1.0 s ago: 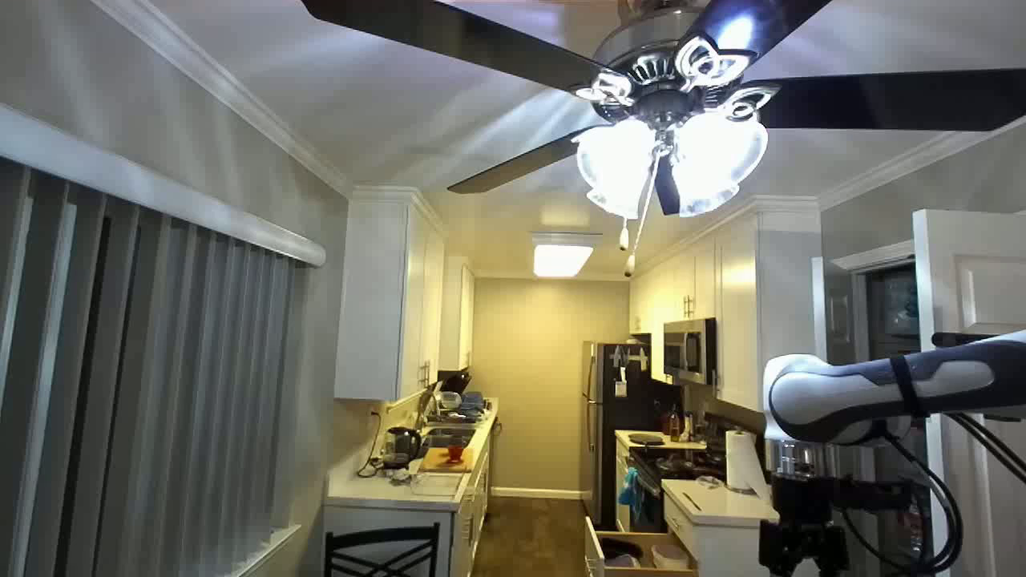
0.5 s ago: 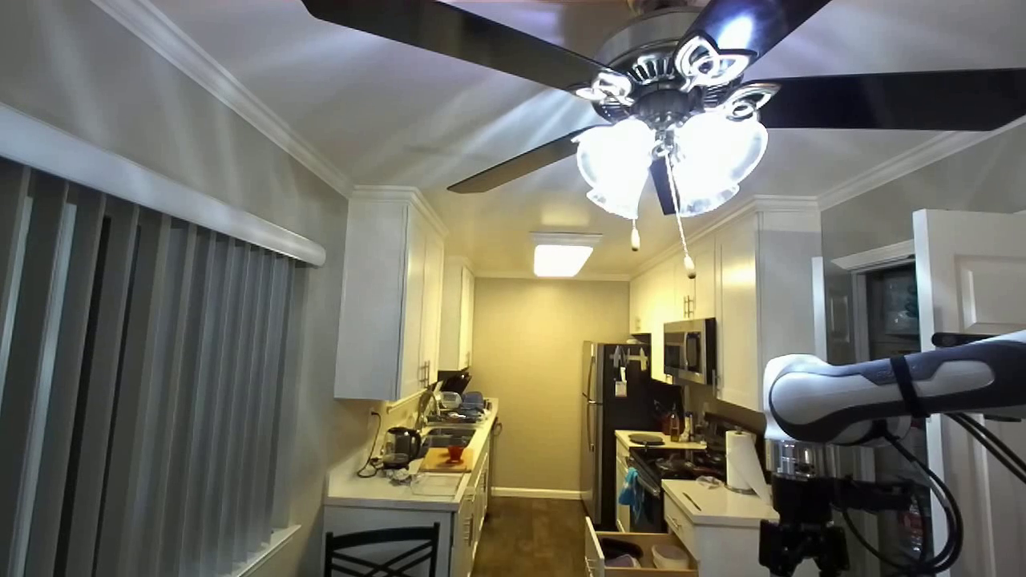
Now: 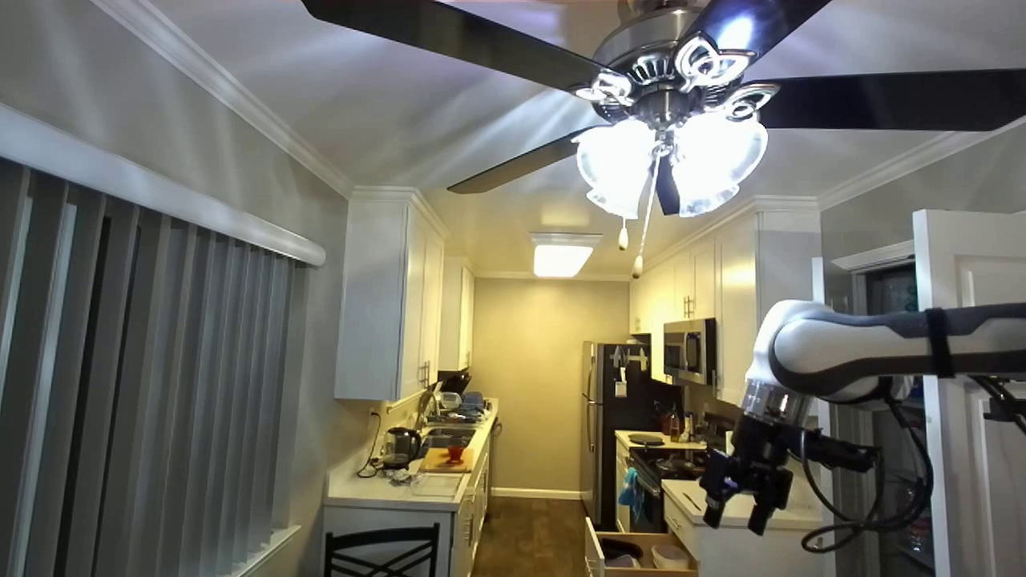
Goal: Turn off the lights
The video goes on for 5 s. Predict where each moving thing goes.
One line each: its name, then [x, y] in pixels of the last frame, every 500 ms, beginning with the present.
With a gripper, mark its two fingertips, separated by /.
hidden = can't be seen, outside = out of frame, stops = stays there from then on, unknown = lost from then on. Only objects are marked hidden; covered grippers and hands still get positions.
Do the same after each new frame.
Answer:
long pull chain with wooden knob: [646, 224] [672, 226] [665, 225] [656, 225] [650, 225] [670, 226] [668, 226] [653, 225] [673, 226] [657, 226] [667, 226]
gripper: [757, 535]/[715, 528] [685, 438]/[644, 425] [655, 373]/[619, 363] [651, 371]/[615, 361] [677, 331]/[639, 317] [687, 294]/[645, 278] [677, 266]/[634, 254] [674, 269]/[631, 262] [675, 278]/[634, 271] [676, 278]/[636, 270] [675, 273]/[637, 264]

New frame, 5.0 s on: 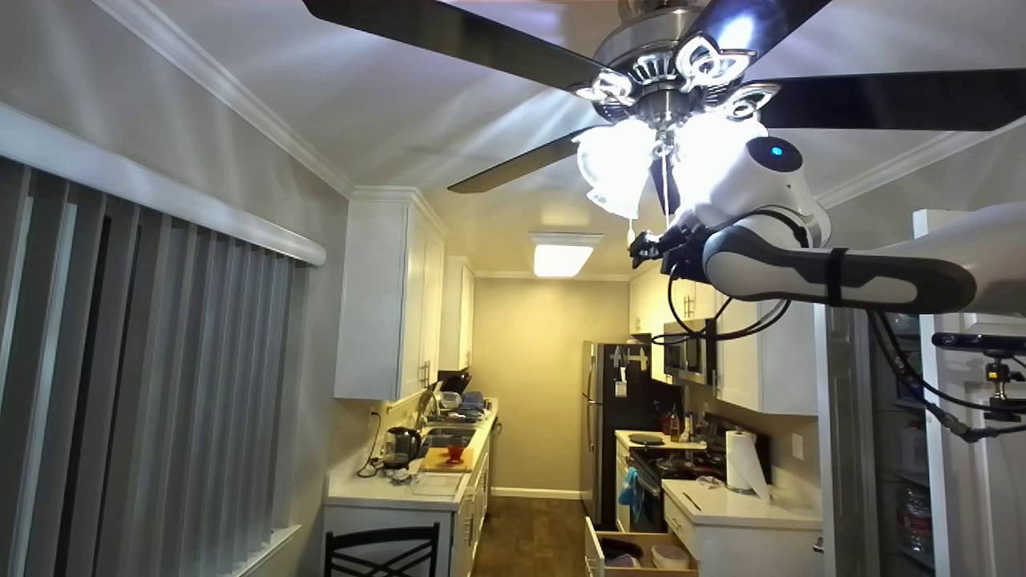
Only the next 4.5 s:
gripper: [675, 273]/[637, 264] [680, 264]/[651, 257] [672, 265]/[663, 263] [677, 267]/[661, 263] [669, 268]/[665, 268] [670, 273]/[666, 272] [669, 275]/[665, 274] [677, 300]/[653, 295] [698, 334]/[655, 333] [695, 416]/[650, 417]

